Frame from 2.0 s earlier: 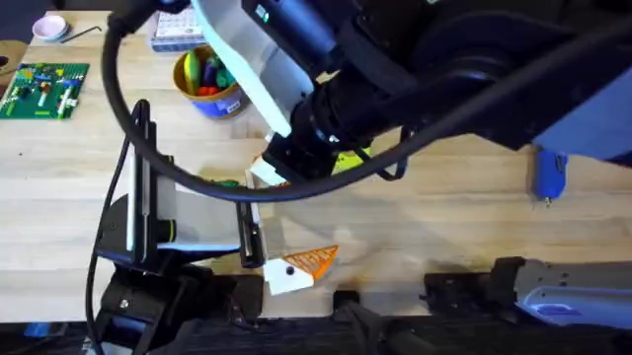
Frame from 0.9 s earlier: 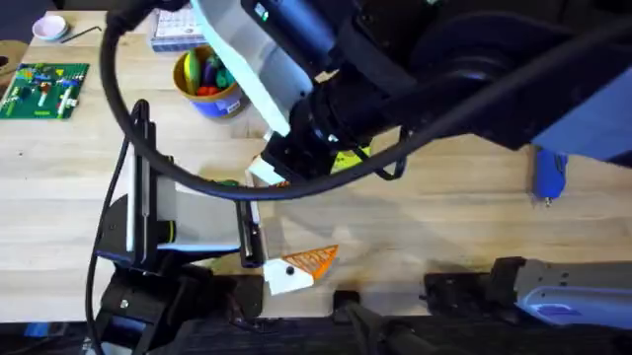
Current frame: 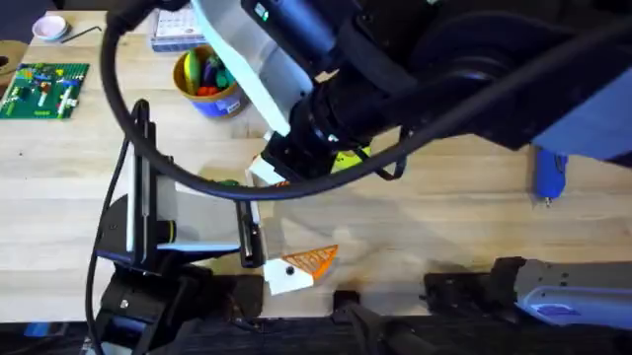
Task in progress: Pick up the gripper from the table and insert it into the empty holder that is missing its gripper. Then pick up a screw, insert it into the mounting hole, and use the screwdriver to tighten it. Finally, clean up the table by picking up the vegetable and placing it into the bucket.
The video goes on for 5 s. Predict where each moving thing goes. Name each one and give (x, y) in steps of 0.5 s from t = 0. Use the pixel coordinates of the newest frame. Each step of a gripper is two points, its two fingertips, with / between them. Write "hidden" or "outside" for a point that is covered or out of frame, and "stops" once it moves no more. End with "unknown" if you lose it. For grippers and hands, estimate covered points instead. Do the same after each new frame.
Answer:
small black screw: hidden hidden hidden hidden hidden hidden hidden hidden hidden (272, 173) (275, 192)
left gripper: (321, 179)/(338, 246) (321, 179)/(338, 246) (321, 179)/(338, 246) (321, 179)/(338, 246) (321, 179)/(338, 246) (321, 179)/(338, 246) (321, 179)/(338, 246) (321, 179)/(338, 246) (321, 179)/(338, 246) (321, 179)/(338, 246) (326, 197)/(333, 225)
right gripper: (255, 159)/(253, 164) (252, 148)/(250, 154) (251, 147)/(249, 152) (252, 151)/(250, 157) (253, 155)/(251, 161) (254, 157)/(252, 163) (254, 158)/(252, 164) (256, 161)/(254, 167) (264, 158)/(253, 175) (301, 114)/(265, 157) (383, 68)/(346, 107)

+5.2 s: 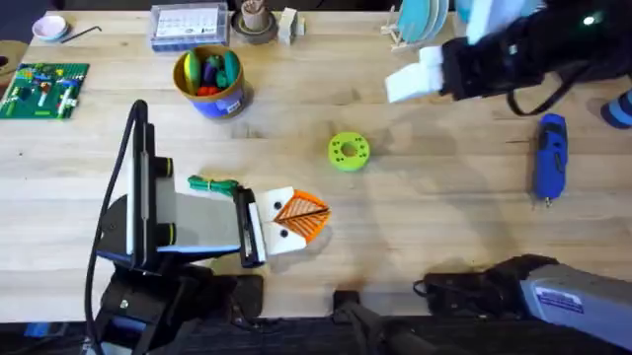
blue electric screwdriver: (551, 160) (551, 160) (551, 160) (551, 160) (551, 160) (552, 160) (550, 158) (547, 155) (567, 136) (596, 96) (613, 69)
right gripper: (427, 51)/(391, 87) (540, 110)/(489, 96) (568, 129)/(515, 112) (581, 135)/(528, 119) (569, 148)/(519, 130) (562, 153)/(509, 138) (561, 151)/(519, 140) (562, 150)/(532, 138) (585, 131)/(558, 111) (623, 68)/(603, 51) outside

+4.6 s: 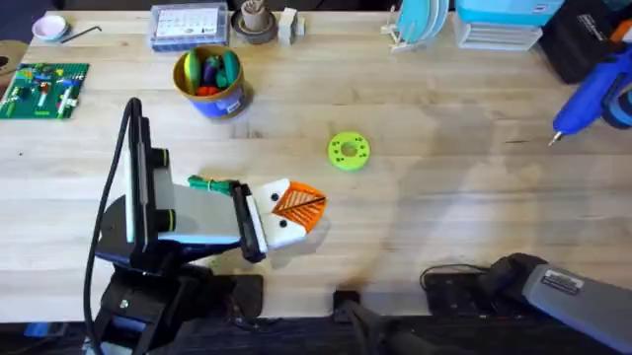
blue electric screwdriver: (602, 87) (615, 65) (482, 62) (387, 39) (332, 54) (300, 86) (279, 106) (270, 115) (269, 117) (292, 94) (335, 81)
right gripper: (630, 53)/(612, 37) outside (490, 42)/(472, 53) (392, 13)/(372, 27) (336, 29)/(316, 46) (297, 81)/(278, 101) (274, 106)/(257, 127) (264, 116)/(248, 137) (263, 116)/(247, 136) (289, 83)/(271, 105) (331, 59)/(314, 78)

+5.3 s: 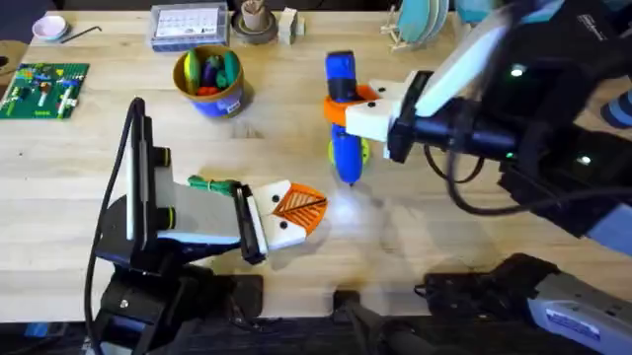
blue electric screwdriver: (345, 117) (413, 85) (404, 88) (395, 91) stops
small black screw: (275, 199) (275, 199) (275, 199) (275, 199) (275, 199) (275, 199) (275, 199) (275, 199) (269, 174) (272, 186) (253, 160)
left gripper: (326, 199)/(327, 203) (326, 199)/(327, 203) (326, 199)/(327, 203) (326, 199)/(327, 203) (326, 199)/(327, 203) (326, 199)/(327, 203) (326, 199)/(327, 203) (326, 199)/(327, 203) (318, 176)/(336, 227) (322, 189)/(331, 213) (303, 157)/(331, 201)
right gripper: (335, 95)/(325, 107) (403, 64)/(392, 72) (395, 72)/(383, 87) (386, 80)/(375, 102) (388, 57)/(374, 92) (396, 15)/(378, 66) (460, 31)/(415, 86) (485, 100)/(436, 133) (490, 112)/(440, 141) (490, 111)/(439, 141) (490, 107)/(439, 136)

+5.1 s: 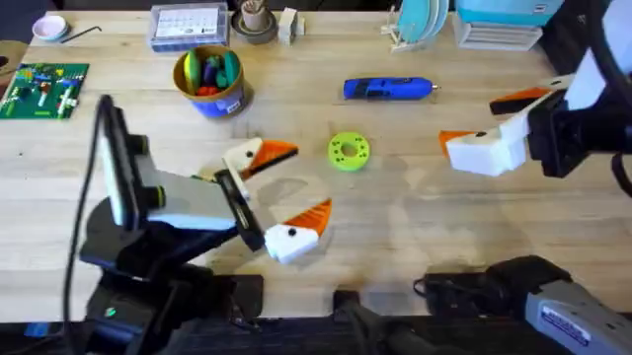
green toy vegetable bundle: (214, 185) (214, 185) (214, 185) (214, 185) (214, 185) (214, 186) (214, 186) (215, 138) (191, 47) (201, 70) (197, 83)
left gripper: (298, 150)/(331, 199) (200, 115)/(268, 123) (186, 105)/(240, 106) (200, 127)/(225, 150) (215, 149)/(210, 193) (219, 166)/(206, 203) (214, 178)/(209, 192) (210, 129)/(205, 141) (184, 37)/(179, 49) (202, 47)/(189, 67) (216, 9)/(199, 54)
right gripper: (490, 106)/(439, 135) (482, 100)/(433, 126) (478, 101)/(429, 126) stops

